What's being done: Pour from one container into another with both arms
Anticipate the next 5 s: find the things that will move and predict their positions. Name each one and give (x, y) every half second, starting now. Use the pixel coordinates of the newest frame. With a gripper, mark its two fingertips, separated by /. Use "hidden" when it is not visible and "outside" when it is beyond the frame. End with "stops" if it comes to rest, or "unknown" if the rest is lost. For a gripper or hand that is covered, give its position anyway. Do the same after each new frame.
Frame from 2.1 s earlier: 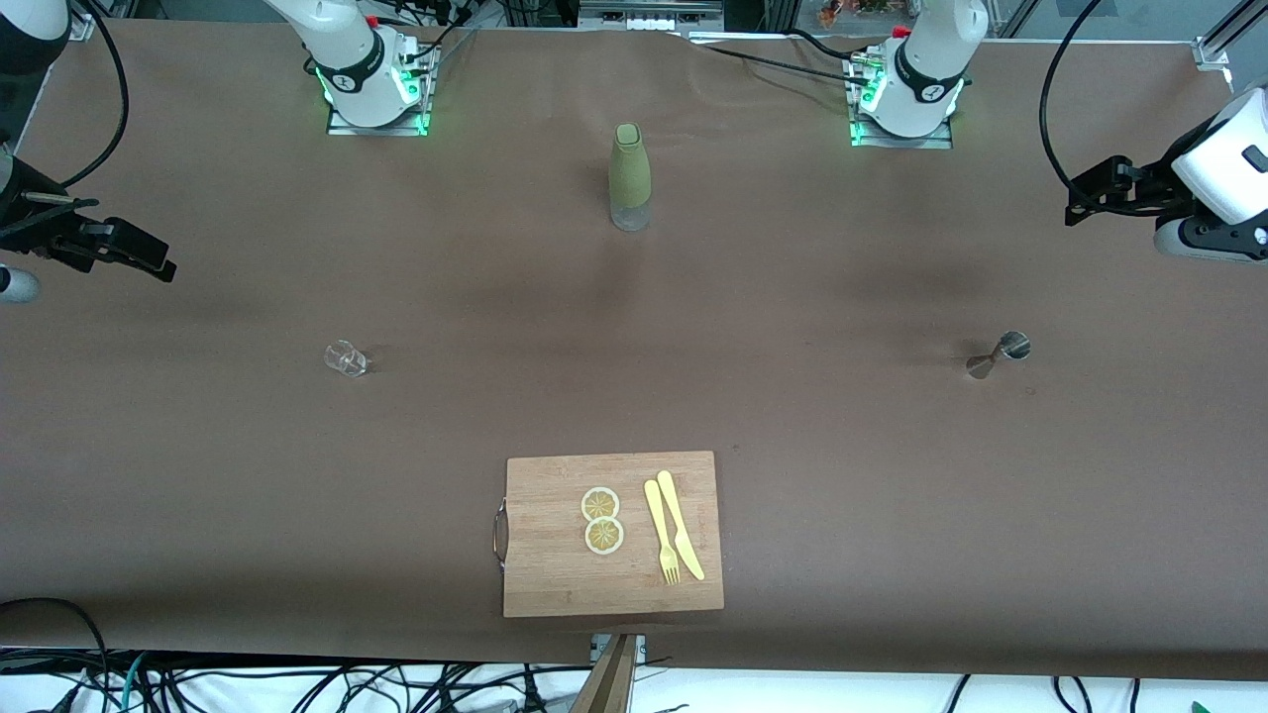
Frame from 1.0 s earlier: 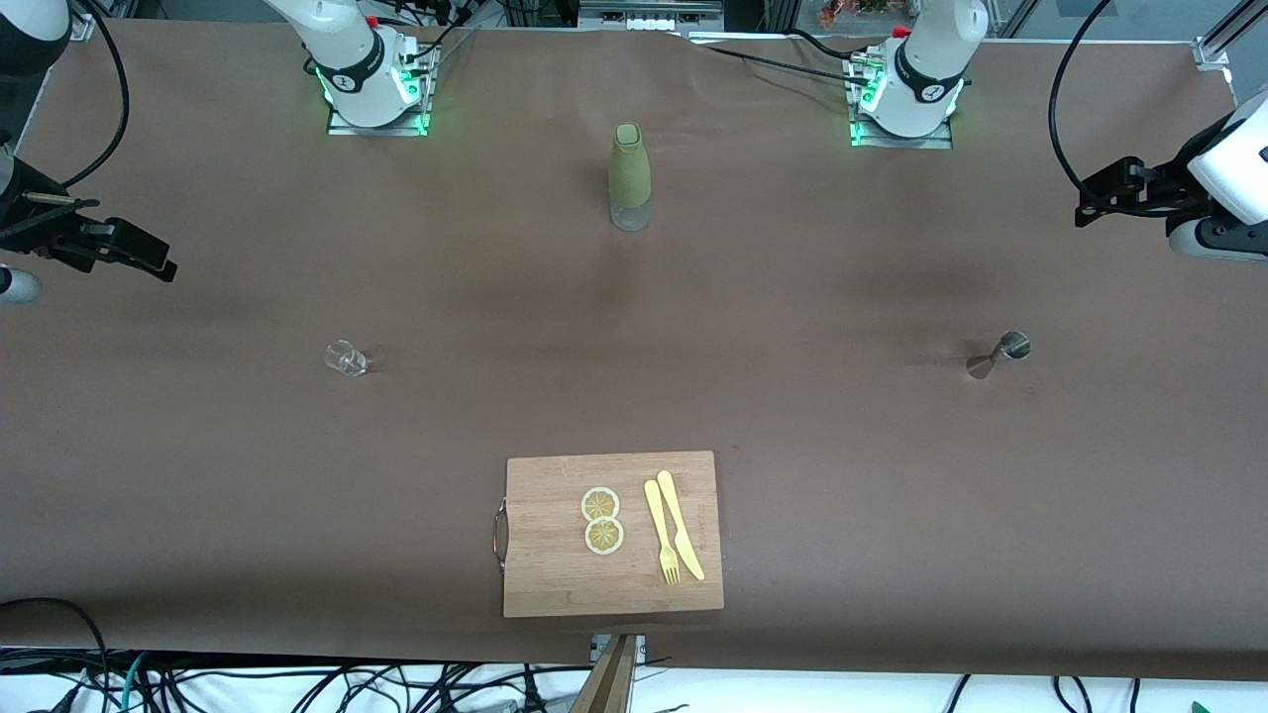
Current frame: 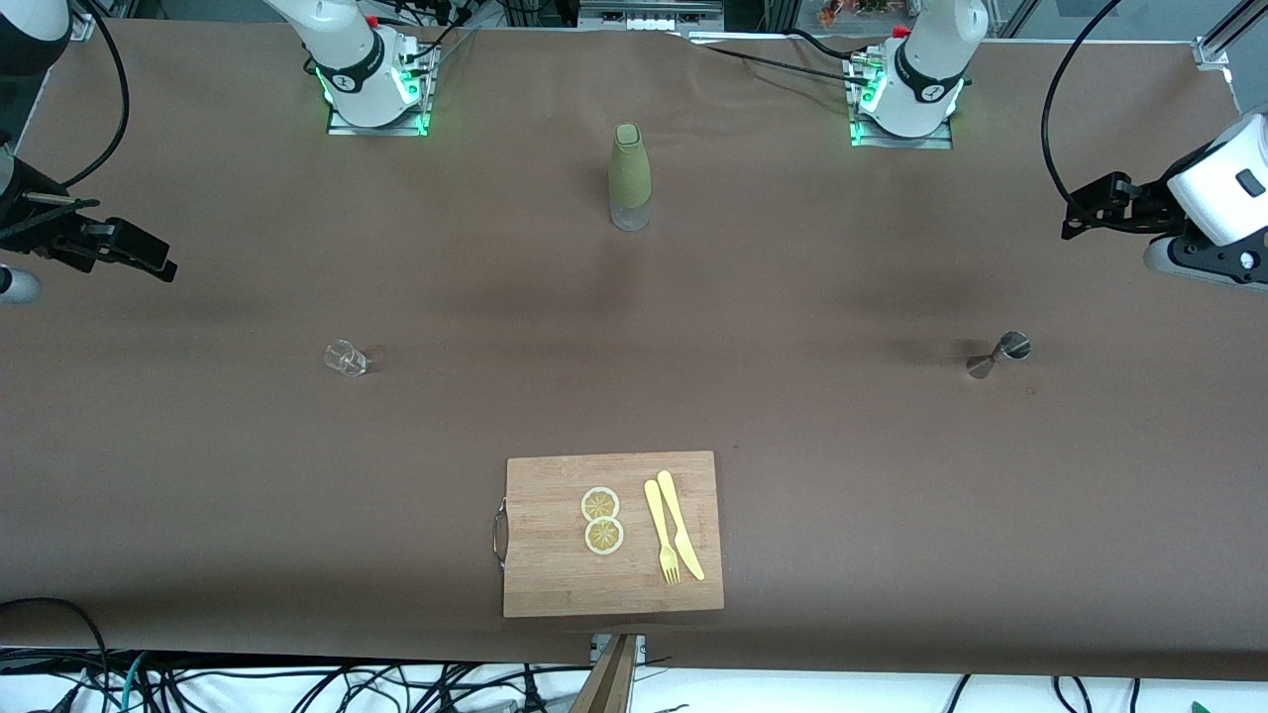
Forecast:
robot's left gripper: (1067, 231)/(1147, 248) (1141, 239)/(1207, 273) (1168, 232)/(1228, 274) (1212, 214)/(1265, 266) (1246, 205)/outside (1230, 228)/(1253, 291) (1186, 252)/(1197, 314) (1129, 280)/(1133, 339) (1075, 302)/(1077, 358) (1038, 319)/(1040, 371) (1024, 330)/(1029, 381)
robot's right gripper: (93, 266)/(168, 275) (94, 266)/(169, 274) (111, 277)/(187, 272) (119, 302)/(187, 273) (133, 321)/(185, 275) (182, 347)/(212, 294) (219, 370)/(232, 315) (258, 394)/(263, 339) (290, 399)/(292, 346) (318, 398)/(317, 347) (338, 394)/(334, 345)

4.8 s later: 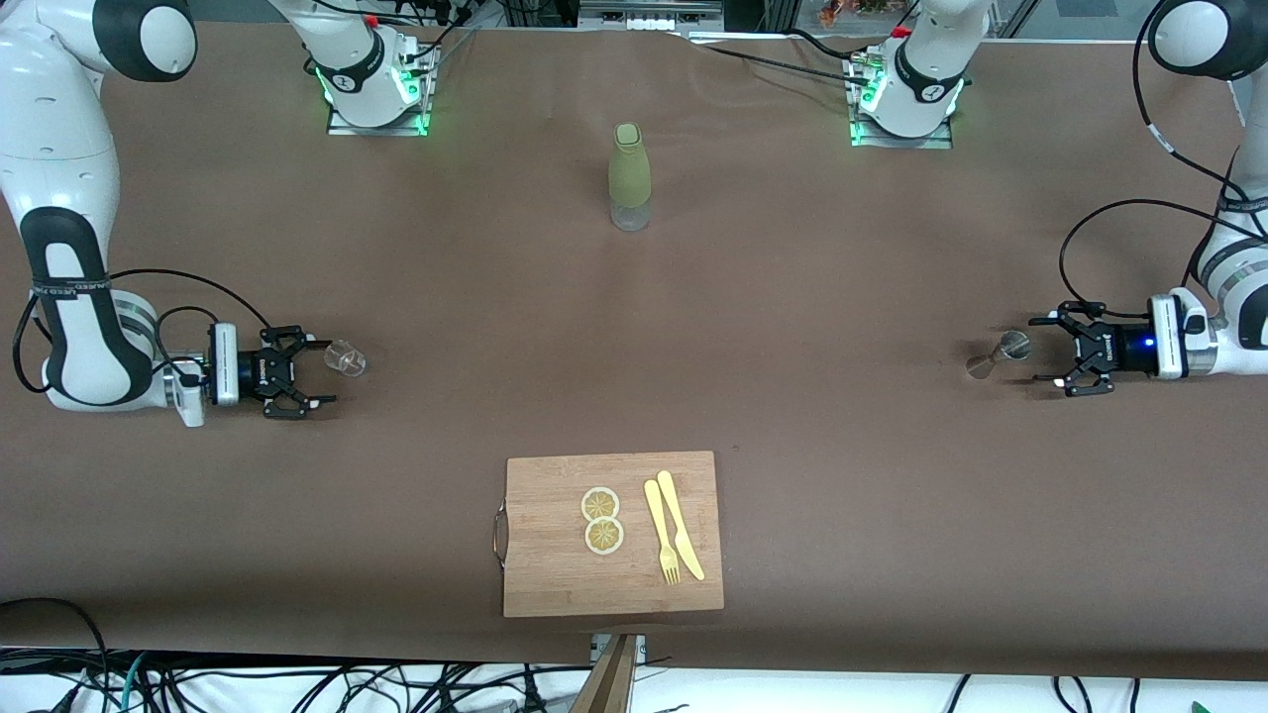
small clear glass cup: (347, 358) (347, 358) (347, 359) (347, 362) (347, 364) (351, 367) (364, 374) (380, 380) (413, 381) (446, 382) (485, 375)
steel jigger: (999, 355) (999, 355) (999, 355) (999, 355) (999, 355) (998, 355) (996, 356) (986, 358) (941, 367) (895, 376) (836, 383)
robot's left gripper: (1030, 326)/(1034, 378) (1008, 335)/(1013, 385) (993, 336)/(999, 385) (978, 342)/(984, 390) (971, 344)/(978, 389) (969, 347)/(974, 385) (965, 355)/(967, 371) (962, 359)/(962, 364) (937, 370)/(937, 375) (878, 377)/(878, 383) (803, 385)/(803, 391)
robot's right gripper: (334, 395)/(331, 345) (347, 393)/(342, 344) (353, 391)/(347, 343) (355, 384)/(351, 348) (357, 379)/(353, 353) (357, 382)/(354, 357) (370, 394)/(367, 367) (390, 396)/(386, 368) (413, 397)/(409, 369) (443, 400)/(440, 371) (486, 390)/(484, 360)

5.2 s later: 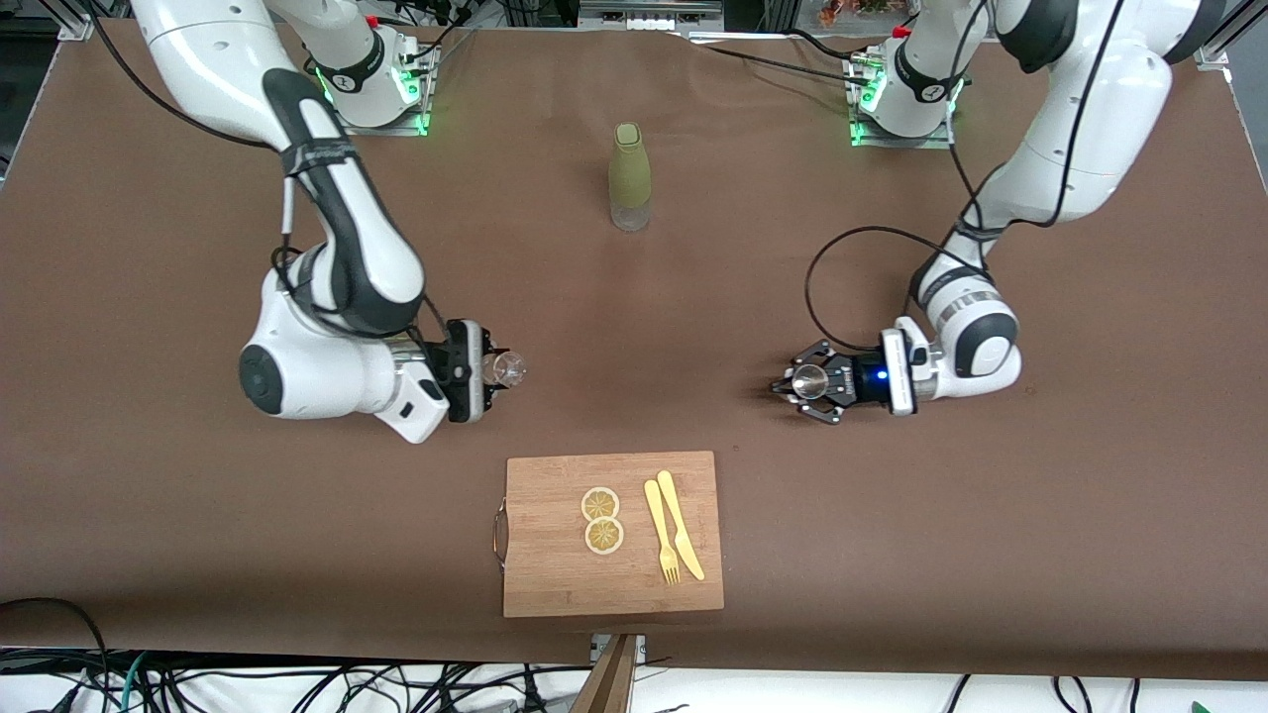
small clear glass cup: (505, 368) (543, 353) hidden hidden hidden (616, 327) (619, 330) stops
steel jigger: (802, 386) (750, 380) (710, 374) (675, 363) (662, 358) (648, 352) (639, 348) stops
robot's left gripper: (768, 387)/(768, 393) (712, 382)/(713, 388) (674, 377)/(675, 383) (642, 367)/(644, 372) (621, 358)/(623, 363) (618, 357)/(619, 362) (609, 352)/(610, 357) stops
robot's right gripper: (503, 385)/(503, 355) (540, 364)/(543, 333) (562, 352)/(567, 322) (578, 342)/(584, 313) (586, 336)/(593, 307) (587, 335)/(595, 308) (585, 342)/(593, 314) (584, 348)/(591, 322) stops

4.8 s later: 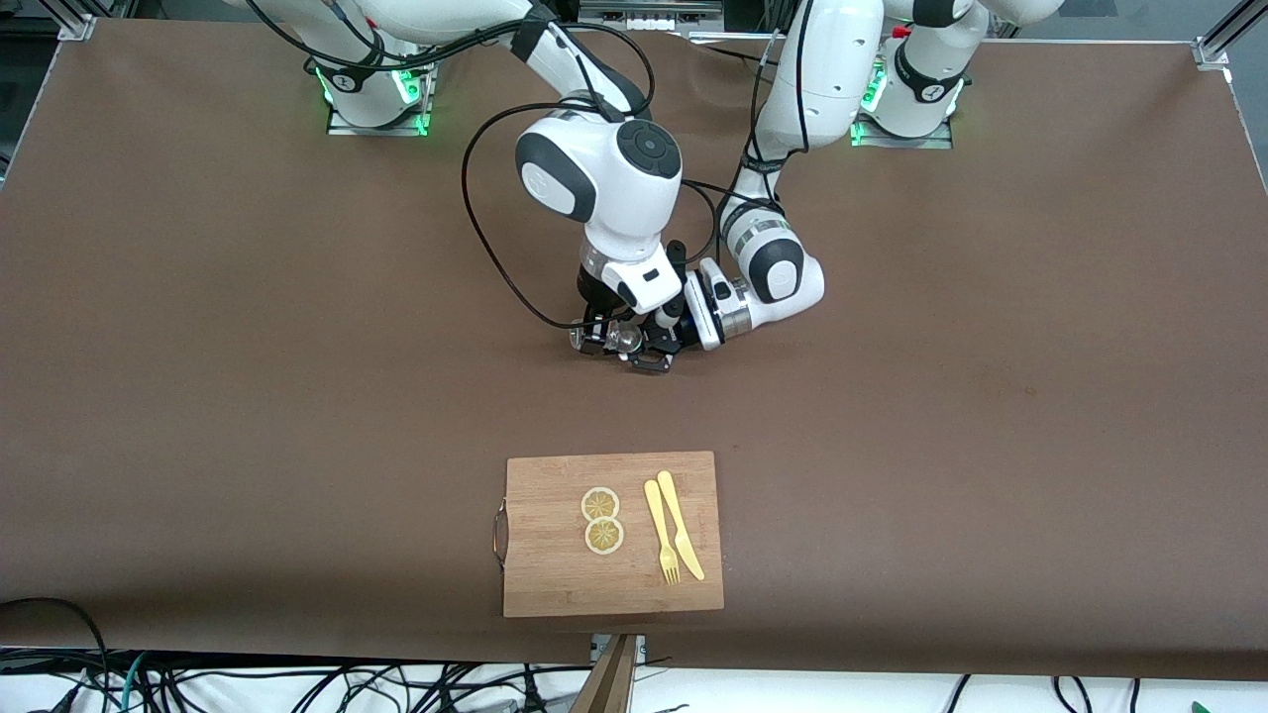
small clear glass cup: (624, 337) (624, 339) (625, 339) (625, 339) (626, 339) (603, 353) (580, 368) (555, 382) (476, 387) (400, 385) (350, 368)
steel jigger: (634, 347) (634, 347) (634, 347) (634, 347) (634, 347) (647, 359) (659, 372) (673, 385) (739, 400) (806, 411) (876, 399)
robot's left gripper: (600, 351)/(602, 356) (599, 351)/(601, 356) (599, 351)/(600, 355) (599, 351)/(601, 356) (601, 353)/(603, 357) (602, 354)/(604, 358) (607, 359)/(609, 364) (648, 396)/(650, 400) (709, 420)/(711, 425) (772, 421)/(774, 426) (846, 405)/(848, 410)
robot's right gripper: (586, 353)/(590, 327) (590, 352)/(592, 328) (589, 354)/(591, 329) (591, 353)/(592, 329) (591, 353)/(592, 329) (583, 357)/(590, 330) (578, 367)/(587, 339) (543, 398)/(553, 367) (471, 415)/(480, 384) (407, 401)/(409, 369) (348, 381)/(346, 352)

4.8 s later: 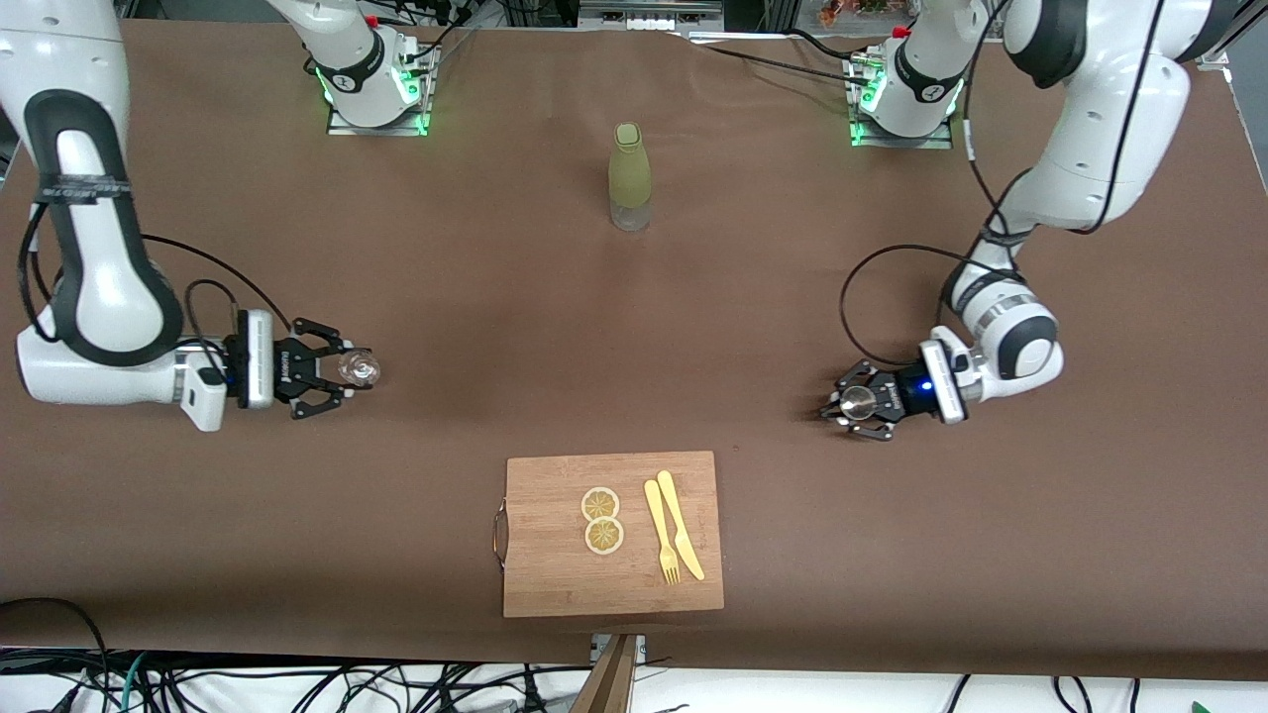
small clear glass cup: (359, 368) (336, 366) (319, 366) stops
steel jigger: (850, 406) (922, 386) (984, 371) (1012, 369) stops
robot's left gripper: (820, 413)/(821, 418) (895, 389)/(896, 395) (952, 376)/(953, 381) (977, 376)/(978, 381) (978, 379)/(980, 384) (980, 378)/(981, 383) (978, 377)/(979, 382) (976, 376)/(977, 381) (976, 372)/(979, 383) (979, 354)/(990, 399) (996, 357)/(1011, 407)
robot's right gripper: (366, 384)/(365, 354) (334, 379)/(333, 352) (327, 381)/(327, 355) (320, 394)/(320, 349) (287, 404)/(288, 353) (230, 398)/(235, 341) (194, 379)/(224, 323) (201, 347)/(256, 305) (226, 307)/(294, 288) (192, 255)/(268, 252) (91, 219)/(170, 227)

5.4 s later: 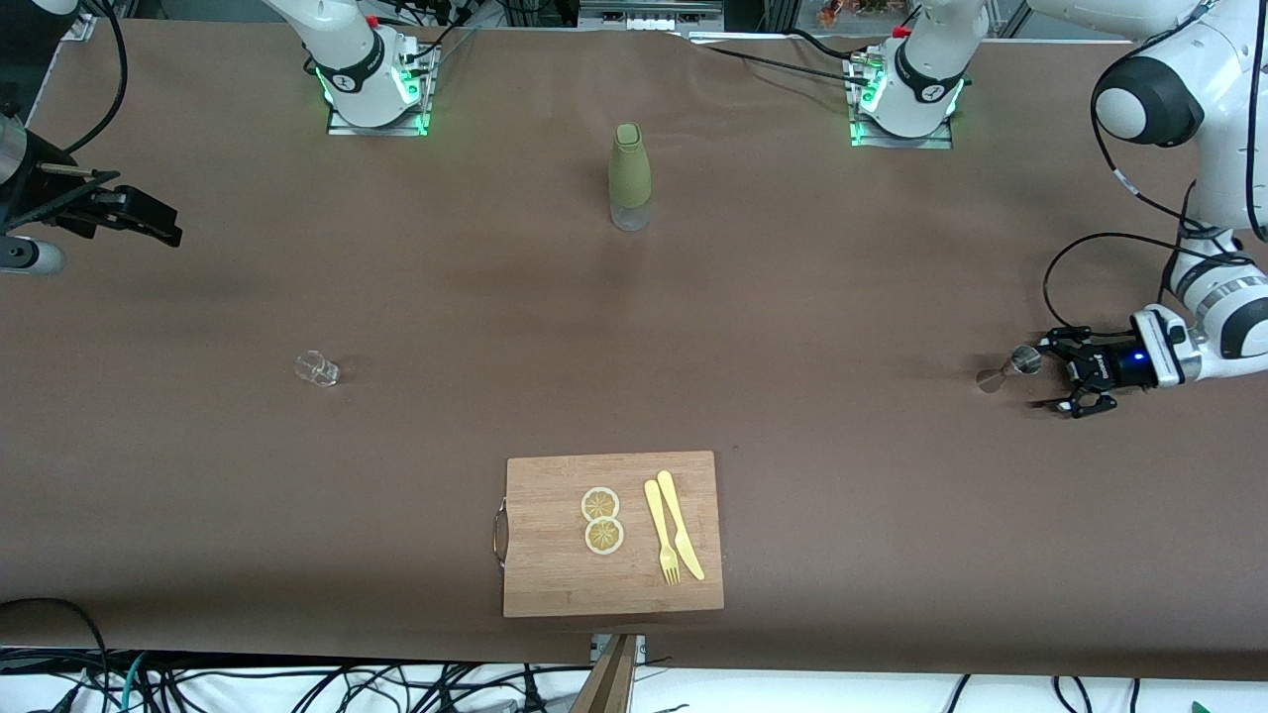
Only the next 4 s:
robot's left gripper: (1025, 356)/(1041, 404) (1074, 358)/(1087, 408) (1134, 365)/(1148, 421) (1141, 366)/(1169, 417) (1081, 348)/(1122, 383) (1057, 345)/(1113, 363) (1036, 324)/(1096, 339) (1044, 322)/(1108, 335) (1051, 303)/(1121, 308)

